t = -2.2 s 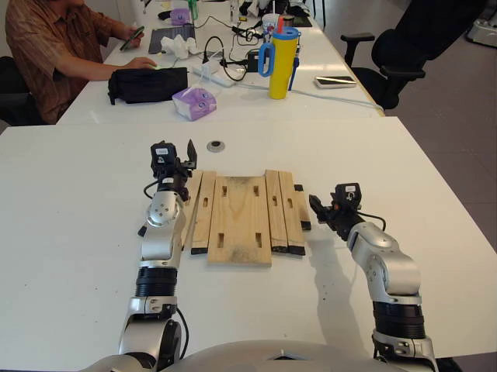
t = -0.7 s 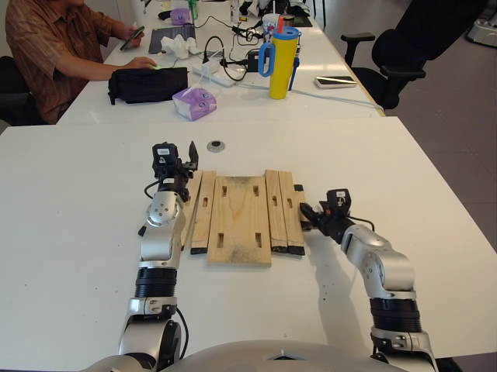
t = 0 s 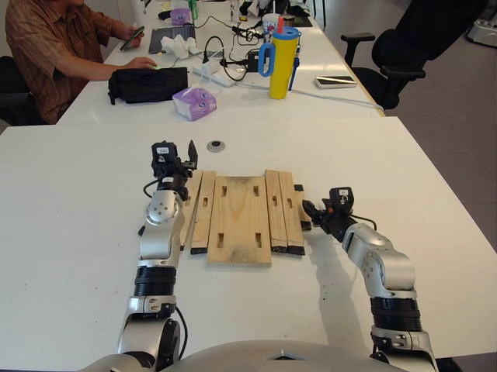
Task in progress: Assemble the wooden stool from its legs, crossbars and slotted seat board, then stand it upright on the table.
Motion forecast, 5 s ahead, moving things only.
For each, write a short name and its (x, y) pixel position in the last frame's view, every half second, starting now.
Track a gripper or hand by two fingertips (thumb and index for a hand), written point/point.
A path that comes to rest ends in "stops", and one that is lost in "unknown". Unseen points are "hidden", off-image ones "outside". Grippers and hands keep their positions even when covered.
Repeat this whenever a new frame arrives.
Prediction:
short wooden crossbar: (302, 207) (302, 207) (302, 207) (306, 205) (311, 202) (298, 188) (273, 165) (260, 159) (259, 162) (238, 168) (205, 176)
left gripper: (165, 140)/(192, 139) (164, 139)/(191, 138) (164, 139)/(191, 138) (166, 141)/(193, 140) (169, 143)/(195, 142) (194, 138)/(213, 139) (233, 127)/(243, 133) (246, 125)/(253, 132) (245, 128)/(253, 133) (227, 138)/(235, 141) (196, 152)/(203, 154)
right gripper: (303, 201)/(322, 198) (302, 201)/(322, 198) (300, 203)/(319, 201) (303, 204)/(319, 202) (308, 206)/(320, 203) (294, 192)/(305, 188) (267, 169)/(279, 163) (253, 162)/(266, 155) (253, 166)/(265, 158) (264, 168)/(278, 162) (281, 170)/(298, 166)
hand on the left: (149, 62)/(157, 65) (138, 42)/(145, 45) (139, 35)/(143, 38) stops

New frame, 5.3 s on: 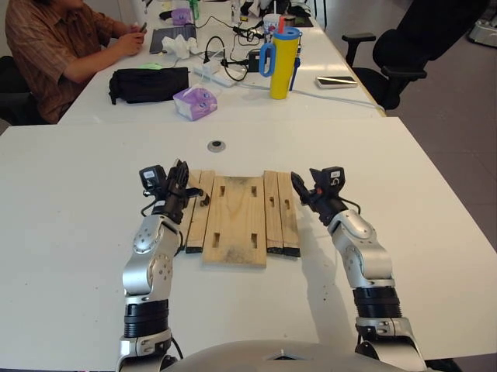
long slotted wooden leg: (186, 210) (184, 209) (184, 209) (181, 209) (178, 209) stops
left gripper: (178, 160)/(185, 161) (168, 153)/(175, 154) (168, 161)/(175, 162) (172, 160)/(179, 161) (175, 160)/(183, 161) (179, 164)/(187, 164) (182, 164)/(190, 164) (184, 161)/(193, 161) (182, 159)/(197, 160) (175, 128)/(197, 129) (178, 125)/(201, 125)
right gripper: (291, 171)/(310, 168) (289, 174)/(307, 171) (286, 177)/(304, 173) (285, 178)/(303, 174) (284, 180)/(302, 176) (282, 182)/(300, 177) (280, 180)/(297, 175) (280, 181)/(297, 175) (281, 179)/(299, 175) (279, 179)/(297, 174) (277, 176)/(295, 172)

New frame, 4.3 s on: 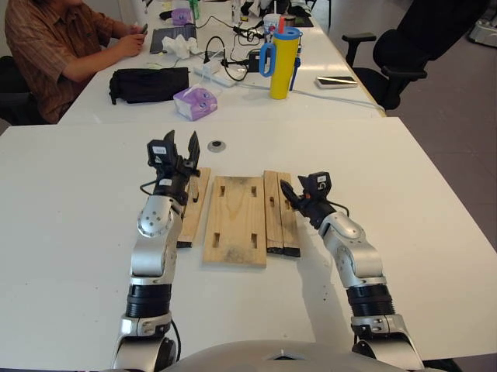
short wooden crossbar: (193, 181) (193, 181) (193, 181) (192, 181) (192, 181) (192, 180) (190, 180) (189, 179) (194, 84) (235, 96) (244, 98)
long slotted wooden leg: (194, 208) (194, 208) (194, 208) (194, 207) (194, 207) (195, 207) (193, 206) (192, 205) (221, 116) (266, 127) (275, 130)
left gripper: (173, 129)/(195, 130) (177, 127)/(199, 126) (174, 98)/(199, 98) (169, 84)/(194, 84) (169, 133)/(192, 133) (166, 158)/(188, 160) (175, 166)/(190, 167) (183, 174)/(192, 174) (190, 78)/(198, 77) (231, 87)/(237, 88) (235, 85)/(242, 86)
right gripper: (280, 180)/(297, 175) (278, 177)/(295, 173) (277, 175)/(295, 171) (277, 174)/(295, 171) (277, 176)/(294, 173) (278, 181)/(295, 178) (278, 183)/(296, 179) (278, 185)/(296, 181) (302, 129)/(302, 121) (292, 126)/(302, 109) (296, 121)/(305, 107)

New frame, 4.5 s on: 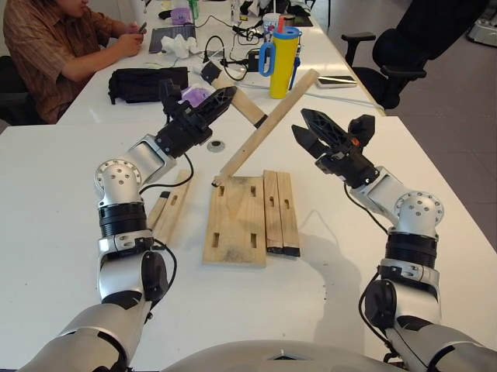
slotted wooden seat board: (236, 220) (236, 220) (236, 220) (236, 220) (236, 220) (237, 220) (236, 217) (236, 216) (234, 211) (232, 204) (235, 201)
short wooden crossbar: (235, 96) (244, 98) (253, 101) (262, 108) (274, 135) (258, 167) (240, 183) (227, 196) (226, 205) (229, 199) (231, 194)
long slotted wooden leg: (266, 127) (275, 130) (283, 134) (292, 140) (305, 159) (295, 183) (277, 192) (267, 195) (267, 200) (269, 192) (272, 187)
left gripper: (231, 87)/(237, 88) (235, 85)/(242, 86) (240, 83)/(247, 85) (244, 102)/(250, 107) (246, 202)/(246, 223) (245, 241)/(243, 265) (243, 238)/(240, 262) (242, 237)/(240, 263) (240, 231)/(242, 255) (240, 223)/(246, 244) (241, 218)/(248, 239)
right gripper: (292, 126)/(302, 109) (296, 121)/(305, 107) (299, 117)/(309, 105) (304, 117)/(313, 108) (314, 137)/(320, 131) (297, 157)/(301, 158) (276, 164)/(279, 172) (261, 171)/(263, 188) (256, 191)/(255, 216) (290, 180)/(281, 199) (301, 0)/(285, 0)
hand on the left: (140, 33)/(143, 36) (140, 34)/(144, 37) (141, 34)/(145, 37) (141, 35)/(145, 37) (142, 34)/(145, 37) (143, 34)/(146, 37) (142, 35)/(145, 37) (141, 37)/(144, 39) (144, 43)/(148, 44) stops
hand on the right: (138, 26)/(146, 31) (139, 27)/(147, 31) (140, 27)/(147, 31) (140, 27)/(148, 31) (140, 27)/(148, 30) (140, 27)/(148, 30) (139, 28)/(147, 30) (138, 29)/(146, 32) (142, 34)/(150, 38) stops

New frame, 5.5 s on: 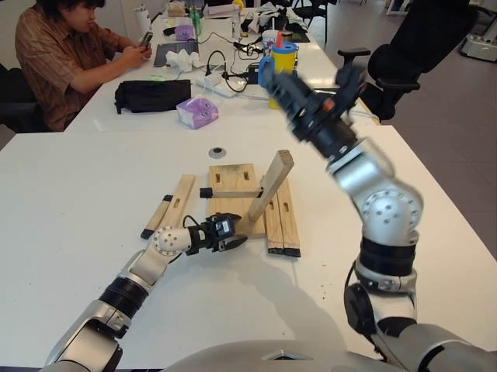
long slotted wooden leg: (269, 188) (267, 185) (263, 184) (262, 184) (262, 184) (263, 184) (263, 184) (268, 181) (273, 179) stops
long slotted wooden leg: (273, 212) (271, 213) (269, 213) (269, 213) (269, 208) (270, 208) (271, 207) (280, 187) (293, 146) (302, 58) (253, 125)
long slotted wooden leg: (288, 214) (286, 215) (283, 215) (283, 216) (292, 205) (293, 203) (294, 202) (299, 202) (304, 202) stops
dark smartphone: (146, 40) (142, 43) (141, 43) (140, 43) (140, 43) (141, 43) (141, 42) (143, 38) (143, 34) (141, 27) (140, 27)
left gripper: (241, 217)/(248, 237) (239, 216)/(246, 236) (238, 215)/(245, 236) (237, 215)/(244, 235) (237, 215)/(244, 235) (237, 215)/(244, 235) (237, 215)/(245, 235) (242, 215)/(250, 235) (246, 215)/(255, 235) (246, 200)/(255, 225) (236, 151)/(243, 171)
right gripper: (275, 68)/(262, 68) (263, 106)/(242, 112) (294, 228)/(276, 235) (285, 223)/(269, 234) (290, 230)/(274, 239) (288, 229)/(274, 237) (287, 228)/(273, 235) (292, 202)/(278, 207) (301, 159)/(287, 161) (315, 83)/(305, 84) (292, 155)/(282, 166)
hand on the left: (144, 47)/(151, 51) (139, 48)/(147, 53) (139, 50)/(144, 53) (138, 50)/(144, 53) (138, 50)/(144, 53) (139, 50)/(144, 52) (140, 50)/(145, 52) (141, 47)/(146, 49) (142, 42)/(146, 45) (141, 36)/(145, 37) (140, 35)/(145, 37)
hand on the right: (142, 43)/(151, 46) (138, 46)/(146, 50) (137, 45)/(144, 49) (137, 45)/(144, 49) (137, 45)/(144, 49) (137, 44)/(144, 48) (138, 43)/(145, 47) (139, 39)/(146, 43) (139, 34)/(146, 39) (137, 29)/(144, 32) (137, 29)/(144, 32)

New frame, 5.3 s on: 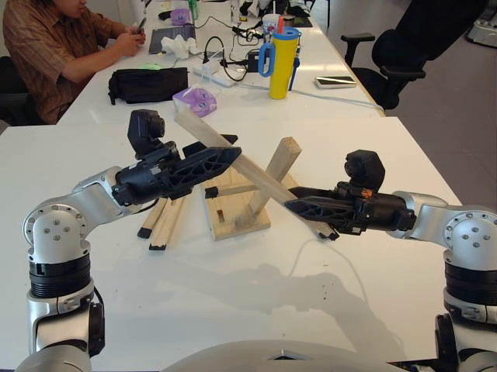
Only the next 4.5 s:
slotted wooden seat board: (234, 196) (234, 196) (234, 196) (234, 196) (236, 193) (237, 191) (235, 191) (239, 193) (245, 195) (250, 196)
short wooden crossbar: (236, 188) (236, 188) (236, 188) (236, 188) (244, 184) (248, 182) (247, 182) (249, 183) (254, 186) (259, 184)
long slotted wooden leg: (274, 177) (274, 177) (274, 177) (274, 177) (280, 171) (283, 167) (281, 167) (284, 170) (290, 174) (295, 175)
long slotted wooden leg: (255, 174) (256, 179) (239, 194) (161, 181) (168, 167) (184, 179) (192, 181) (203, 185) (215, 189) (223, 189)
dark smartphone: (140, 27) (141, 27) (142, 28) (143, 28) (143, 28) (141, 31) (139, 32) (142, 34) (149, 40) (152, 45)
left gripper: (238, 137)/(241, 150) (240, 150)/(242, 159) (225, 174)/(230, 181) (154, 164)/(158, 172) (161, 152)/(168, 161) (178, 164)/(185, 175) (187, 165)/(194, 178) (201, 172)/(209, 189) (214, 177)/(222, 195) (222, 176)/(231, 193)
right gripper: (289, 189)/(284, 204) (291, 191)/(287, 208) (282, 189)/(286, 202) (259, 208)/(242, 216) (253, 205)/(234, 213) (255, 210)/(235, 221) (253, 210)/(233, 221) (252, 209)/(232, 220) (253, 211)/(233, 221) (257, 211)/(239, 221)
hand on the left: (140, 35)/(144, 37) (141, 36)/(145, 38) (142, 36)/(146, 37) (143, 36)/(148, 38) (143, 35)/(148, 37) (137, 34)/(144, 40) (136, 36)/(143, 41) (139, 39)/(146, 43) (145, 44)/(152, 48) (148, 48)/(155, 53)
hand on the right: (137, 29)/(144, 32) (137, 29)/(144, 32) (138, 29)/(145, 32) (139, 29)/(146, 33) (139, 29)/(147, 32) (137, 27)/(144, 34) (136, 29)/(143, 36) (140, 32)/(147, 38) (146, 38)/(153, 44) (149, 43)/(157, 48)

